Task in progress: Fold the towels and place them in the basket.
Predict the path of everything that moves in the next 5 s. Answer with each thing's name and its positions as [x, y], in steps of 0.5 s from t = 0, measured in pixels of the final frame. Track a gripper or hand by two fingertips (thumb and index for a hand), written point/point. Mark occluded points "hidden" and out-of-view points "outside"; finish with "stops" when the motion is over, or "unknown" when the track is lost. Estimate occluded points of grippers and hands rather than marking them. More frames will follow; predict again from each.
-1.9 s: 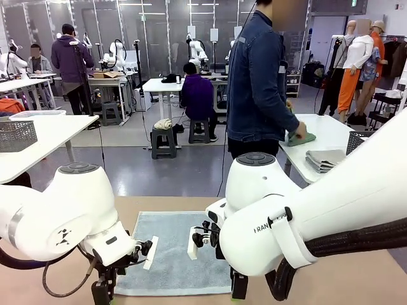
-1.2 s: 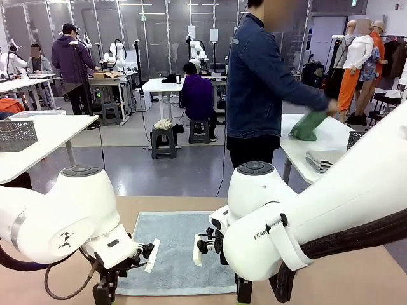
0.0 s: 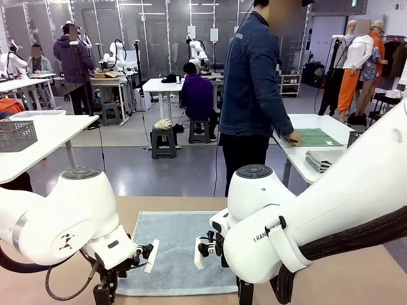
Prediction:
green towel: [309, 137] [307, 137] [304, 136] [305, 136] [306, 137] [305, 137] [301, 128] [302, 126] [303, 132] stops
hand on the left: [297, 139]/[296, 144] [302, 132]/[300, 138] [307, 125]/[305, 131] [321, 131]/[320, 136] [323, 139]/[325, 142] [312, 137]/[312, 142] [302, 138]/[299, 143] [299, 139]/[295, 145] [298, 139]/[293, 145] [302, 135]/[297, 141] [310, 133]/[307, 139]
hand on the right: outside outside outside outside outside outside [296, 105]/[301, 107] [303, 115]/[310, 114] [309, 130]/[316, 129] outside outside
robot's left gripper: outside/[125, 281] outside/[125, 281] outside/[126, 282] outside/[126, 285] [120, 303]/[126, 284] [120, 302]/[126, 284] [122, 298]/[125, 288] [123, 294]/[124, 291] [123, 292]/[123, 291] [123, 292]/[123, 291] [125, 287]/[126, 286]
robot's right gripper: [239, 276]/outside [239, 276]/outside [238, 277]/outside [237, 279]/[239, 303] [237, 281]/[238, 300] [237, 279]/[238, 298] [236, 280]/[237, 295] [236, 284]/[237, 291] [236, 285]/[236, 287] stops

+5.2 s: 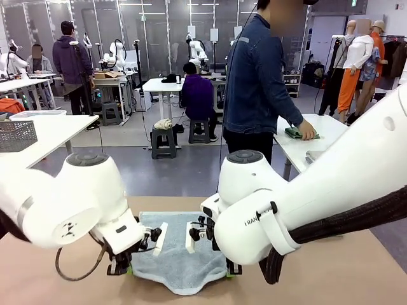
light blue towel: [181, 250] [181, 241] [180, 236] [179, 232] [180, 232] [180, 232] [181, 231] [181, 229] [182, 227] [185, 225] [188, 224]
green towel: [301, 133] [299, 135] [304, 134] [318, 132] hidden hidden [332, 154] stops
hand on the left: [314, 134]/[312, 139] [308, 137]/[305, 142] [311, 131]/[308, 137] [323, 130]/[320, 136] outside outside [317, 163]/[316, 170] [294, 166]/[290, 173] [286, 166]/[280, 172] [277, 181]/[272, 187] [271, 193]/[267, 200]
robot's left gripper: [130, 273]/[130, 272] [135, 244]/[135, 243] [129, 236]/[130, 235] [121, 239]/[121, 238] [121, 237]/[121, 236] [127, 219]/[128, 218] [131, 214]/[131, 213] [133, 212]/[133, 211] [138, 209]/[138, 209] [144, 206]/[145, 205] [146, 208]/[147, 204]
robot's right gripper: [229, 274]/[229, 275] [226, 247]/[227, 249] [229, 244]/[229, 246] [233, 241]/[233, 242] [233, 238]/[233, 240] [229, 223]/[229, 225] [229, 220]/[229, 221] [227, 215]/[226, 216] [226, 212]/[226, 213] [231, 207]/[231, 208] [233, 205]/[232, 209]

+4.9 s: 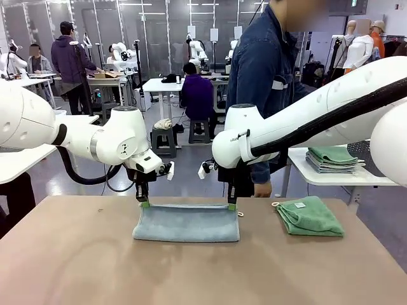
dark gray plastic basket: [382, 152] [361, 137] [334, 129] [321, 128] stops
hand on the left: [270, 193]/[266, 199] [280, 194]/[275, 200] [304, 179]/[301, 186] [324, 166]/[322, 176] [333, 163]/[334, 174] outside outside outside outside outside outside
robot's left gripper: [146, 208]/[147, 205] [143, 205]/[145, 194] [144, 191]/[146, 176] [125, 182]/[128, 167] [111, 188]/[118, 172] [110, 189]/[117, 173] [111, 191]/[119, 174] [103, 187]/[110, 171] [101, 188]/[109, 173] stops
robot's right gripper: [233, 206]/[232, 209] [233, 196]/[230, 207] [230, 180]/[225, 196] [240, 176]/[231, 192] [254, 177]/[231, 181] [263, 201]/[240, 191] [250, 211]/[232, 196] [244, 208]/[227, 193] stops

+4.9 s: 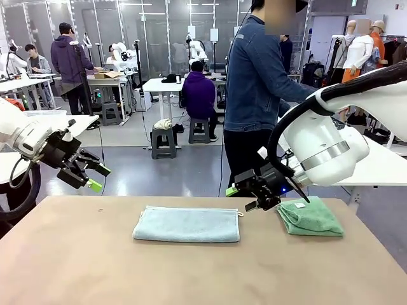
hand on the left: outside outside outside outside outside outside [250, 169]/[245, 175] [248, 167]/[244, 173] [233, 168]/[229, 172] [202, 171]/[199, 174] [173, 171]/[170, 175]
hand on the right: outside outside outside [298, 114]/[306, 111] [293, 117]/[299, 115] [278, 134]/[281, 137] outside outside outside outside outside
robot's right gripper: [245, 209]/[227, 194] [244, 217]/[223, 203] [245, 220]/[223, 208] [241, 226]/[219, 216] [241, 227]/[219, 218] [239, 228]/[220, 221] [237, 229]/[222, 224] [238, 228]/[222, 224] [236, 227]/[225, 225] [236, 227]/[225, 225] [232, 226]/[231, 226]

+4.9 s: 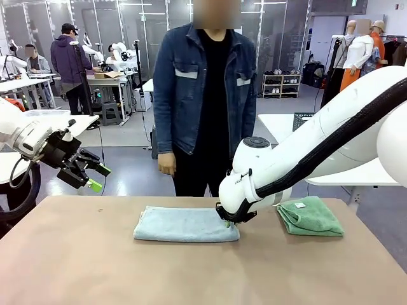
light blue towel: [188, 224] [188, 224] [195, 224] [205, 223] [196, 223] [187, 223] [183, 223] stops
hand on the left: [175, 172]/[172, 175] [167, 169]/[164, 174] [168, 169]/[166, 174] [184, 171]/[181, 176] [193, 172]/[191, 177] outside outside outside outside [181, 170]/[179, 175] [185, 170]/[183, 175]
robot's right gripper: [232, 226]/[231, 226] [232, 226]/[231, 225] [239, 225]/[238, 225] [249, 209]/[247, 208] [221, 202]/[220, 202] [186, 203]/[185, 202] [175, 209]/[173, 209] [169, 213]/[165, 212] [173, 212]/[158, 208] [184, 205]/[163, 197] [212, 194]/[191, 181]

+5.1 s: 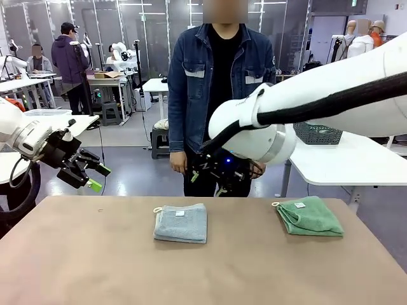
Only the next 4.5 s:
robot's right gripper: [215, 194]/[194, 179] [223, 198]/[201, 185] [222, 197]/[200, 184] [222, 197]/[200, 184] [222, 198]/[200, 185] [220, 211]/[199, 199] [218, 220]/[197, 210] [214, 221]/[193, 211] [213, 224]/[192, 214] [210, 227]/[192, 219]

